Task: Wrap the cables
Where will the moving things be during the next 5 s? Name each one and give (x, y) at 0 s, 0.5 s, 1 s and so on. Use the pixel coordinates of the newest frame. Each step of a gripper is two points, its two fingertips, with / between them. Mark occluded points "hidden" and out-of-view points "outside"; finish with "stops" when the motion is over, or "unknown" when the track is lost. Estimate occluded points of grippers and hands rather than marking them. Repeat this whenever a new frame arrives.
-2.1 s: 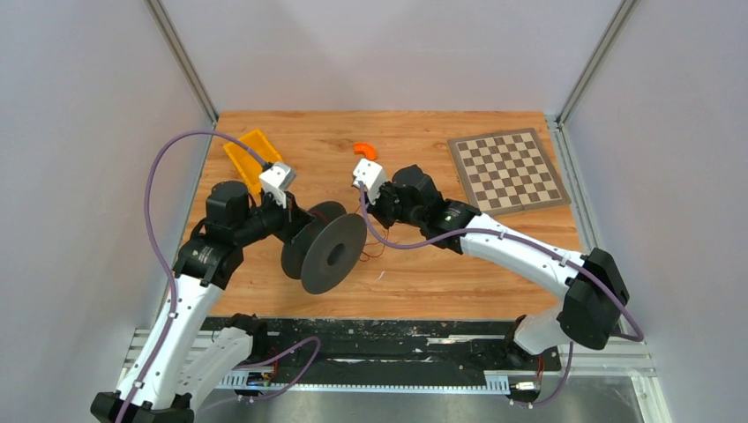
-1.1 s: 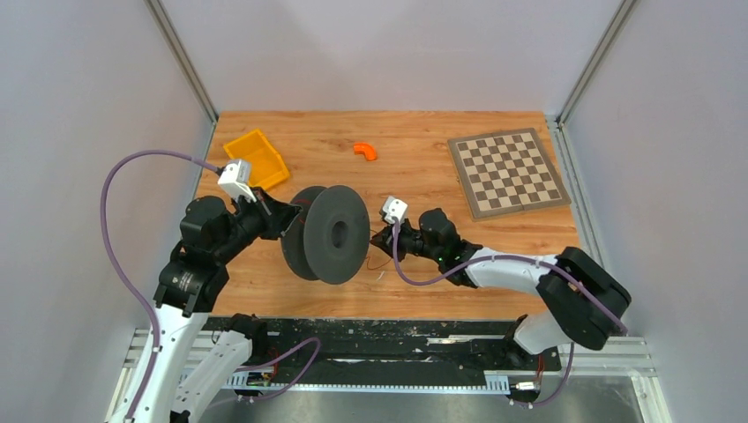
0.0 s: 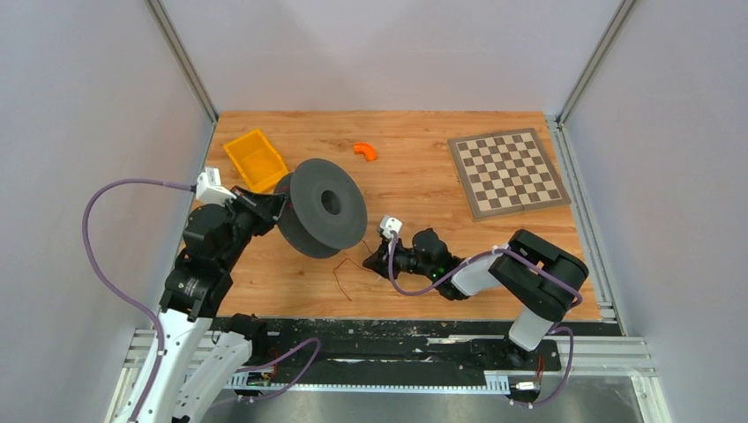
dark grey spool: (320, 208) (307, 199) (300, 202) (295, 206) (298, 212) (318, 233) (333, 247) (337, 242) (338, 231) (341, 222) (338, 217)
thin red cable: (351, 259) (355, 271) (349, 269) (349, 278) (348, 278) (354, 240) (365, 217) (364, 219) (353, 227) hidden hidden
robot's left gripper: (284, 194)/(284, 194) (272, 190)/(272, 190) (269, 192)/(269, 192) (265, 192)/(265, 192) (268, 196)/(268, 196) (313, 209)/(313, 209) (325, 224)/(325, 224) (319, 210)/(319, 210) (309, 200)/(309, 200) (308, 199)/(308, 199) (301, 198)/(301, 198)
robot's right gripper: (362, 264)/(363, 262) (345, 277)/(346, 275) (332, 270)/(332, 268) (333, 280)/(334, 278) (332, 281)/(332, 280) (323, 228)/(323, 227) (360, 204)/(361, 203) (382, 219)/(383, 217) (388, 233)/(389, 232) (385, 241)/(386, 240) (374, 253)/(374, 251)

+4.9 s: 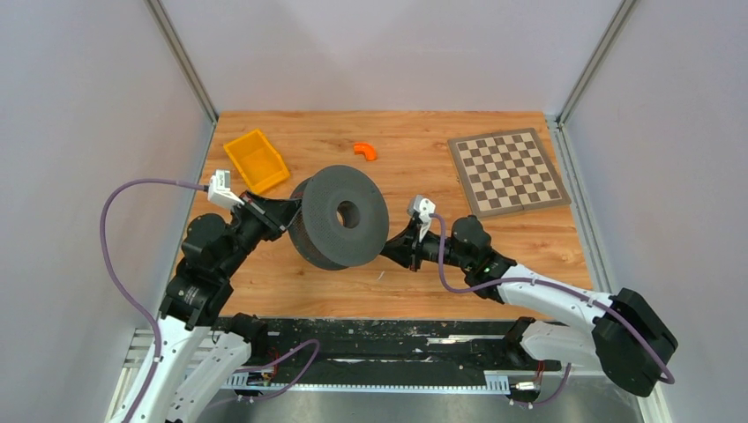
dark grey spool: (338, 217) (339, 213) (338, 211) (339, 210) (339, 207) (341, 203) (337, 203) (341, 226) (345, 249) (321, 256) (330, 243)
thin red cable: hidden hidden (379, 246) (381, 245) (374, 254) hidden hidden hidden (334, 207) (319, 266) (337, 238)
robot's left gripper: (302, 199)/(302, 199) (301, 197)/(301, 197) (299, 195)/(299, 195) (299, 195)/(299, 195) (299, 192)/(299, 192) (302, 193)/(302, 193) (296, 189)/(296, 189) (307, 192)/(307, 192) (328, 213)/(328, 213) (321, 228)/(321, 228) (325, 214)/(325, 214)
robot's right gripper: (376, 250)/(377, 248) (370, 255)/(371, 253) (372, 256)/(373, 255) (378, 255)/(378, 254) (377, 264)/(377, 263) (351, 258)/(351, 257) (333, 246)/(333, 243) (388, 249)/(393, 241) (424, 203)/(435, 189) (399, 227)/(400, 205) (394, 248)/(395, 226)

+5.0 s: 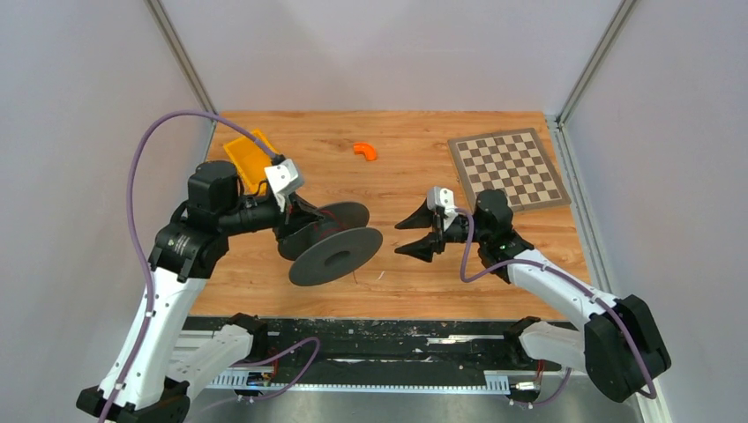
dark grey spool: (330, 243) (339, 239) (348, 231) (345, 208) (334, 189) (325, 190) (323, 191) (325, 192) stops
thin red cable: (337, 238) (346, 235) (353, 231) (341, 246) hidden hidden hidden hidden (326, 220) hidden hidden
robot's left gripper: (324, 216)/(324, 216) (327, 209)/(327, 209) (329, 203)/(329, 203) (316, 176)/(316, 176) (296, 175)/(296, 175) (289, 185)/(289, 185) (285, 187)/(285, 187) (287, 187)/(287, 187) (289, 190)/(289, 190) stops
robot's right gripper: (394, 249)/(394, 227) (387, 250)/(387, 229) (383, 241)/(383, 240) (362, 246)/(361, 245) (353, 198)/(353, 198) (350, 191)/(350, 191) (345, 208)/(348, 208) (343, 213)/(347, 213) (341, 214)/(344, 215) (342, 215)/(347, 215) (347, 216)/(354, 217)

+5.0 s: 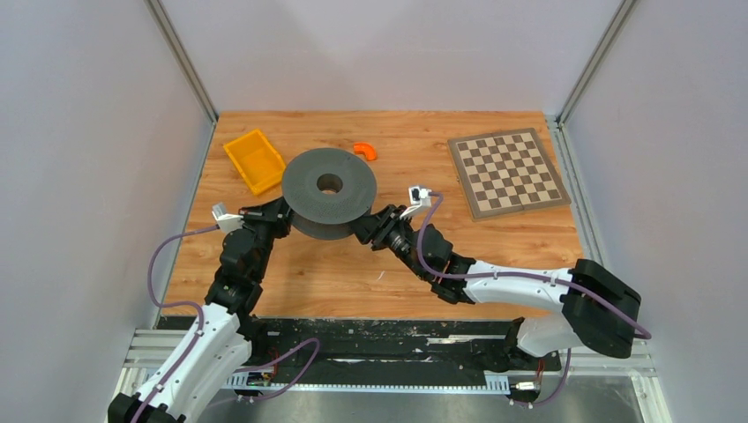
robot's right gripper: (348, 216)/(354, 217) (352, 219)/(359, 219) (357, 221)/(365, 222) (360, 222)/(369, 223) (369, 220)/(376, 221) (373, 222)/(380, 222) (374, 226)/(382, 218) (363, 231)/(370, 218) (352, 226)/(359, 213) (347, 220)/(348, 219) (321, 227)/(321, 226)

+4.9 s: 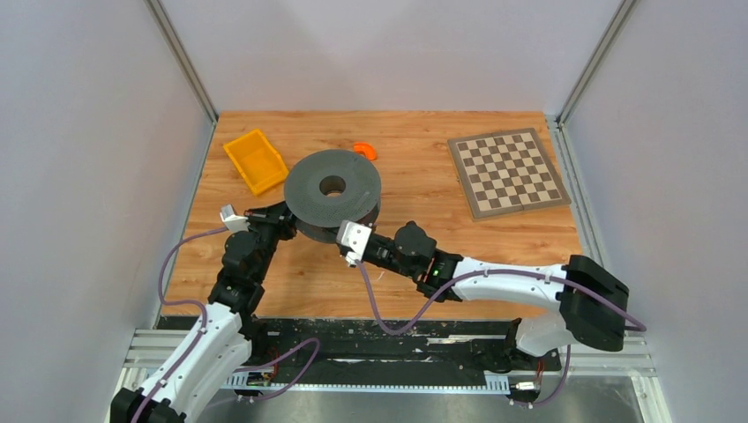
dark grey spool: (332, 196) (330, 187) (326, 180) (325, 180) (326, 181) (326, 181) (326, 181) (332, 184) (344, 193) (351, 197) (353, 196)
robot's left gripper: (301, 194)/(301, 194) (299, 194)/(299, 194) (300, 198)/(300, 198) (300, 199)/(300, 199) (299, 199)/(299, 199) (299, 199)/(299, 199) (299, 199)/(299, 199) (303, 200)/(303, 200) (315, 207)/(315, 207) stops
robot's right gripper: (325, 228)/(325, 227) (313, 212)/(313, 211) (322, 198)/(324, 197) (326, 205)/(333, 199) (332, 209)/(343, 200) (339, 213)/(353, 200) (350, 236)/(362, 219) (379, 207)/(391, 195) (409, 177)/(418, 172) (391, 176)/(398, 171) (391, 174)/(394, 173)

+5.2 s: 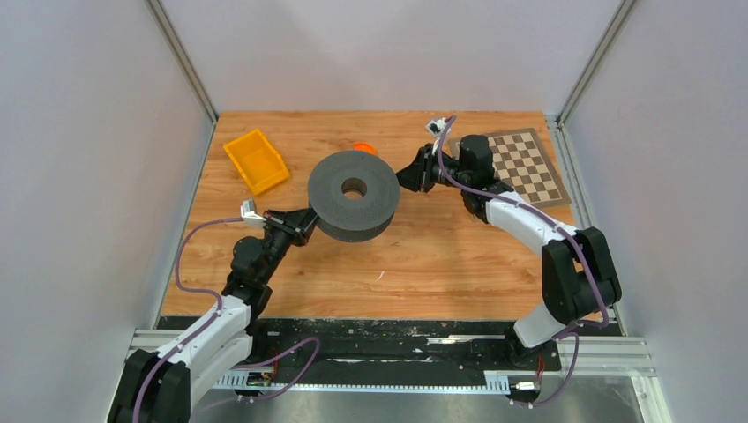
dark grey spool: (353, 195) (353, 195) (353, 193) (349, 189) (341, 181) stops
robot's left gripper: (321, 205)/(321, 205) (322, 204)/(322, 204) (322, 204)/(322, 204) (318, 198)/(318, 198) (313, 194)/(313, 194) stops
robot's right gripper: (391, 177)/(394, 175) (390, 171)/(395, 168) (389, 173)/(394, 171) (386, 178)/(386, 178) (382, 170)/(383, 170) (377, 172)/(378, 172) (371, 178)/(372, 178) (378, 170)/(379, 170) (377, 173)/(377, 173) (375, 171)/(378, 173) (380, 172)/(387, 178)

